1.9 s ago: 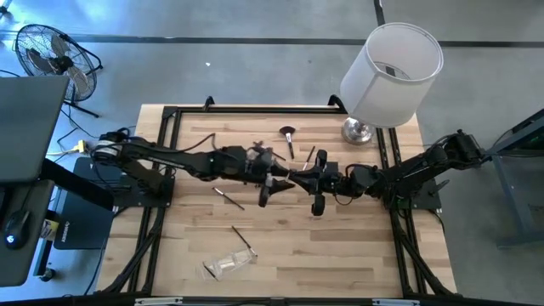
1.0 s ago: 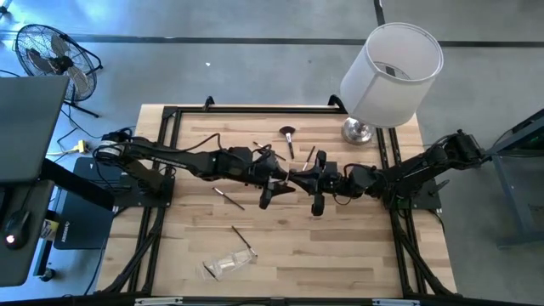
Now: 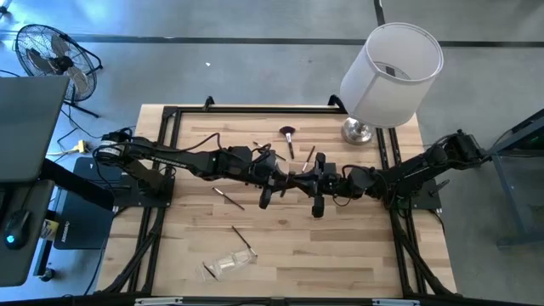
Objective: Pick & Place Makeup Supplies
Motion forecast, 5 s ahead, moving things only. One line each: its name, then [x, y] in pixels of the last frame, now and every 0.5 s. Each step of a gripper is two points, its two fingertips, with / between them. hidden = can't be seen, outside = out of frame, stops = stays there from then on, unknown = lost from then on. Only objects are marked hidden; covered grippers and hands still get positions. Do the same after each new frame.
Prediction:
small black makeup brush: [286, 184] [279, 180] [273, 176] [261, 177] [242, 214] [225, 244] [217, 254] [218, 258] [224, 260] [226, 263] [227, 264]
robot's left gripper: [296, 184]/[296, 186] [296, 184]/[296, 186] [288, 178]/[288, 180] [270, 173]/[271, 175] [248, 208]/[249, 210] [232, 241]/[232, 244] [225, 258]/[224, 261] [226, 260]/[225, 262] [230, 259]/[226, 265] [231, 257]/[227, 264] [238, 243]/[238, 244]
robot's right gripper: [289, 179]/[289, 178] [289, 180]/[289, 177] [298, 179]/[299, 174] [305, 190]/[305, 185] [305, 191]/[306, 186] [303, 188]/[303, 184] [302, 183]/[303, 179] stops

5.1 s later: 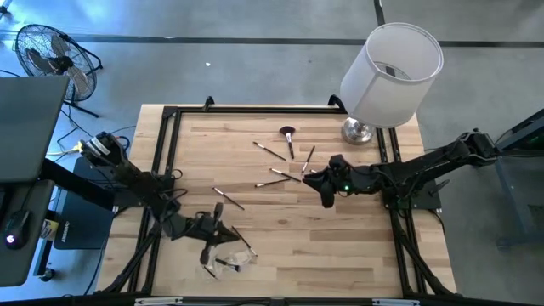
robot's left gripper: [240, 239]/[240, 239] [259, 204]/[259, 204] [272, 192]/[272, 192] [267, 169]/[267, 169] [259, 166]/[259, 166] [258, 165]/[258, 165] [258, 165]/[258, 165] [258, 165]/[258, 165] [258, 166]/[259, 167] [260, 171]/[261, 177] [269, 176]/[270, 181]
robot's right gripper: [303, 180]/[304, 177] [303, 181]/[304, 176] [313, 179]/[315, 174] [313, 183]/[315, 179] [295, 177]/[296, 173] [293, 175]/[294, 170] [292, 178]/[293, 173] [294, 183]/[294, 180] [294, 183]/[294, 182] stops

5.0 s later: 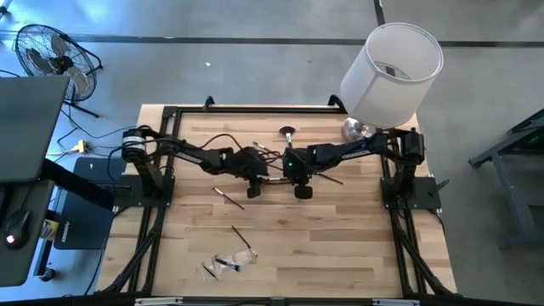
black eyeshadow brush: [284, 178] [284, 178] [284, 178] [284, 178] [284, 178] [284, 178] [285, 178] hidden hidden [290, 180] [298, 179]
thin black makeup brush: [273, 184] [273, 184] [273, 184] [269, 196] [266, 204] stops
robot's left gripper: [269, 176]/[270, 181] [272, 173]/[272, 179] [270, 174]/[270, 180] [269, 178]/[269, 183] [266, 181]/[266, 181] [267, 180]/[267, 180] [269, 180]/[269, 180] [269, 180]/[269, 180] [269, 179]/[270, 181] [268, 175]/[269, 181] [259, 163]/[262, 168]
robot's right gripper: [293, 185]/[293, 184] [293, 185]/[293, 184] [292, 185]/[292, 184] [292, 185]/[292, 184] [291, 180]/[291, 179] [290, 179]/[290, 173] [289, 184]/[289, 174] [292, 181]/[291, 178] [292, 181]/[291, 180] [299, 181]/[299, 180] [307, 182]/[307, 181]

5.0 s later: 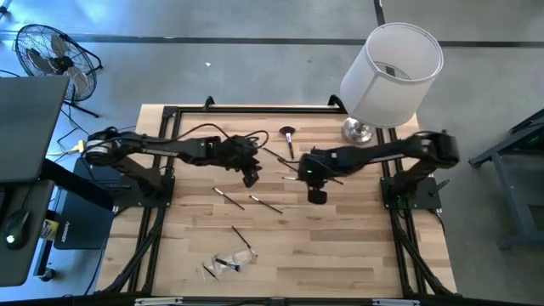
black eyeshadow brush: [298, 179] [307, 162] [300, 159] [297, 158] [297, 158] [297, 158] [297, 158] [296, 159] [293, 165] [281, 182] [261, 212]
robot's left gripper: [259, 163]/[262, 168] [278, 164]/[280, 169] [293, 159]/[294, 165] [298, 155]/[299, 162] [302, 156]/[303, 163] [302, 152]/[303, 159] [303, 154]/[303, 156] [303, 157]/[303, 158] [302, 163]/[302, 164] [287, 176]/[287, 178] [269, 212]/[269, 213]
robot's right gripper: [307, 182]/[307, 181] [308, 172]/[308, 172] [299, 170]/[299, 169] [297, 170]/[297, 169] [297, 170]/[297, 168] [298, 167]/[298, 166] [298, 168]/[298, 166] [297, 170]/[297, 167] [297, 176]/[297, 170] [314, 187]/[315, 182] [321, 204]/[321, 204]

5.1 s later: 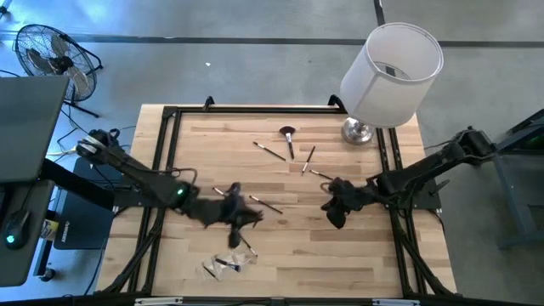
black eyeshadow brush: [257, 218] [243, 243] [237, 254] stops
robot's left gripper: [263, 217]/[263, 218] [248, 241]/[248, 243] [247, 251]/[247, 254] [247, 249]/[246, 255] [246, 219]/[247, 225] [248, 198]/[250, 202] [248, 186]/[248, 186] [240, 190]/[240, 190] [236, 191]/[236, 191] stops
robot's right gripper: [321, 210]/[321, 210] [313, 225]/[313, 225] [308, 229]/[308, 229] [308, 227]/[308, 227] [306, 222]/[307, 222] [298, 202]/[299, 201] [294, 185]/[295, 184] [283, 169]/[285, 167] [277, 151]/[279, 148] [283, 139]/[291, 135] [286, 147]/[292, 144]

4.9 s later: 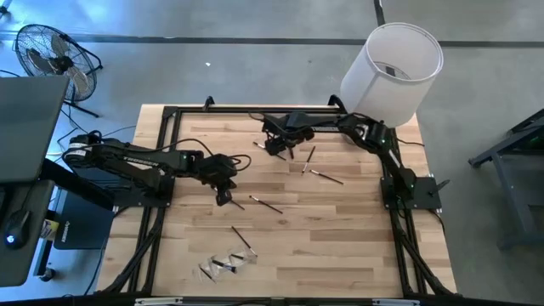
fan makeup brush: [289, 139] [286, 142] [290, 148] [294, 163] [294, 179] [285, 202] [262, 227] [240, 243] [228, 250] stops
robot's left gripper: [236, 187]/[236, 187] [235, 188]/[235, 188] [241, 187]/[241, 187] [247, 185]/[247, 185] [257, 178]/[257, 178] [256, 181]/[256, 181] [246, 191]/[246, 191] [240, 197]/[240, 197] [239, 198]/[239, 198] [239, 198]/[239, 198] [245, 195]/[245, 195]
robot's right gripper: [285, 145]/[292, 142] [287, 152]/[288, 151] [288, 153]/[289, 152] [300, 171]/[301, 170] [302, 181]/[302, 180] [287, 213]/[287, 211] [267, 236]/[266, 234] [243, 251]/[242, 249] [237, 255]/[235, 250] [237, 253]/[235, 248] [262, 233]/[261, 232]

